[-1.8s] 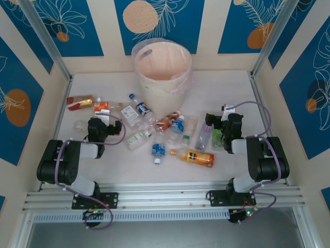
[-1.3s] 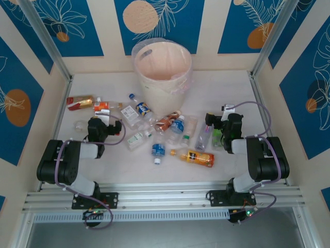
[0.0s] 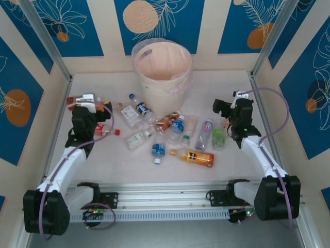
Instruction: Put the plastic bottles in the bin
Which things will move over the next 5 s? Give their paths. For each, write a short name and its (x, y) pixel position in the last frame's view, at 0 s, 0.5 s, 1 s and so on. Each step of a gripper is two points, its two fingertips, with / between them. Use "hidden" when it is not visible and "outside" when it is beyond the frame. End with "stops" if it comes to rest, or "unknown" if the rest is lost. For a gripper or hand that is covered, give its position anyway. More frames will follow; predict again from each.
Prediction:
clear bottle with red label and red cap: (96, 129) (96, 129) (96, 129) (96, 129) (96, 129) (95, 128) (94, 114) (103, 86) (123, 63) (131, 43) (148, 36)
robot's left gripper: (86, 104)/(106, 102) (74, 104)/(92, 94) (90, 135)/(101, 119) (88, 135)/(99, 120) (90, 138)/(99, 125) (94, 134)/(100, 126) (89, 121)/(95, 113) (100, 77)/(108, 70) (124, 66)/(132, 60) (132, 45)/(139, 40) (147, 32)/(156, 30)
robot's right gripper: (219, 101)/(237, 104) (217, 106)/(236, 111) (216, 110)/(235, 114) (217, 108)/(236, 113) (218, 108)/(237, 113) (218, 108)/(237, 113) (219, 107)/(238, 112) (216, 107)/(235, 112) (177, 99)/(191, 95) (146, 88)/(161, 84) (176, 94)/(194, 93)

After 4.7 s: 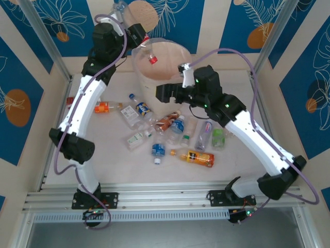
clear bottle with red label and red cap: (136, 30) (156, 39) (159, 54) (162, 69) (163, 76) stops
clear bottle with orange label and orange cap: (229, 125) hidden hidden (229, 125) (229, 125) (229, 125) (229, 125) (231, 125) (232, 122) (227, 103) (201, 61)
robot's left gripper: (135, 32)/(143, 28) (155, 39)/(165, 39) (160, 47)/(173, 50) (158, 49)/(172, 52) (130, 30)/(153, 31) (108, 89)/(129, 87) (106, 102)/(127, 98) (110, 106)/(130, 102) stops
robot's right gripper: (157, 89)/(174, 87) (182, 98)/(200, 98) (189, 105)/(208, 106) (198, 106)/(217, 110) (216, 122)/(233, 131) (232, 121)/(245, 132) (227, 120)/(239, 129) (225, 123)/(237, 132) (224, 125)/(234, 132) (224, 109)/(233, 113) (196, 67)/(205, 69)

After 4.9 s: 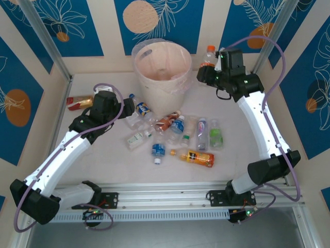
clear bottle with orange label and orange cap: (207, 66) (175, 42) (168, 53) (163, 61) hidden hidden hidden hidden hidden hidden hidden
robot's left gripper: (109, 107)/(129, 103) (110, 108)/(129, 104) (110, 109)/(130, 104) (110, 110)/(130, 105) (109, 110)/(129, 105) (104, 108)/(124, 103) (97, 109)/(117, 101) (99, 118)/(118, 110) (97, 120)/(115, 111) (99, 121)/(118, 113) (100, 121)/(118, 113)
robot's right gripper: (201, 74)/(211, 77) (170, 50)/(179, 51) (160, 62)/(169, 62) (159, 69)/(170, 67) (158, 70)/(170, 68) (156, 64)/(169, 61) (163, 48)/(182, 45) (197, 96)/(217, 98) (219, 130)/(236, 139) (213, 135)/(227, 141) (211, 138)/(223, 142)

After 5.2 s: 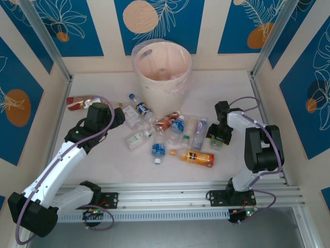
clear bottle with green label: (217, 134) (212, 116) (201, 88) (182, 55) (170, 50) (165, 55) (164, 60) hidden hidden hidden hidden
robot's right gripper: (211, 138)/(222, 142) (209, 129)/(218, 131) (197, 90)/(206, 92) (174, 61)/(184, 62) (164, 57)/(173, 57) (160, 63)/(169, 63) (159, 67)/(169, 66) (159, 68)/(169, 67) (158, 65)/(169, 64) (160, 48)/(175, 46) (180, 78)/(201, 76)

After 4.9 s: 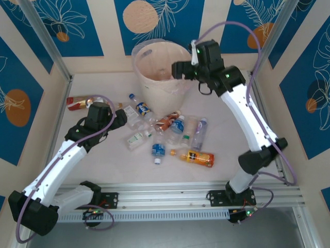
clear bottle with white and green label: (139, 138) (139, 138) (139, 138) (139, 138) (139, 138) (138, 139) (138, 132) (136, 114) (146, 80) (161, 49) (165, 54)
robot's left gripper: (103, 122)/(121, 115) (117, 123)/(135, 123) (127, 132)/(143, 141) (127, 135)/(142, 144) (128, 137)/(142, 147) (130, 139)/(140, 145) (131, 133)/(141, 138) (129, 120)/(140, 126) (137, 81)/(151, 86) (155, 50)/(169, 55) (159, 57)/(170, 61)
robot's right gripper: (176, 68)/(195, 66) (200, 105)/(222, 106) (212, 111)/(233, 116) (213, 111)/(234, 116) (214, 111)/(235, 116) (214, 111)/(236, 116) (215, 111)/(237, 116) (215, 111)/(237, 117) (216, 112)/(237, 118) (216, 113)/(237, 119) (219, 117)/(241, 123)

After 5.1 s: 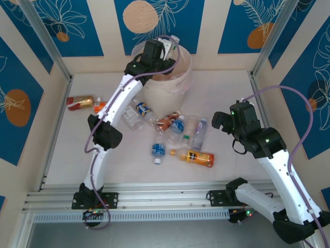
clear bottle with white and green label: (165, 55) (164, 62) (164, 68) (164, 71) hidden hidden hidden hidden hidden hidden hidden
robot's left gripper: (159, 57)/(170, 62) (156, 62)/(167, 67) (156, 68)/(166, 75) (156, 70)/(166, 79) (155, 69)/(167, 79) (152, 57)/(168, 67) (141, 40)/(161, 49) (111, 63)/(135, 68) (116, 117)/(135, 117) (155, 141)/(169, 157) (177, 149)/(186, 166)
robot's right gripper: (219, 117)/(241, 123) (218, 118)/(240, 125) (217, 120)/(238, 127) (216, 120)/(237, 126) (216, 120)/(237, 126) (216, 121)/(237, 127) (214, 124)/(234, 131) (204, 133)/(220, 138) (199, 145)/(218, 151) (199, 145)/(216, 152) (196, 143)/(212, 151)

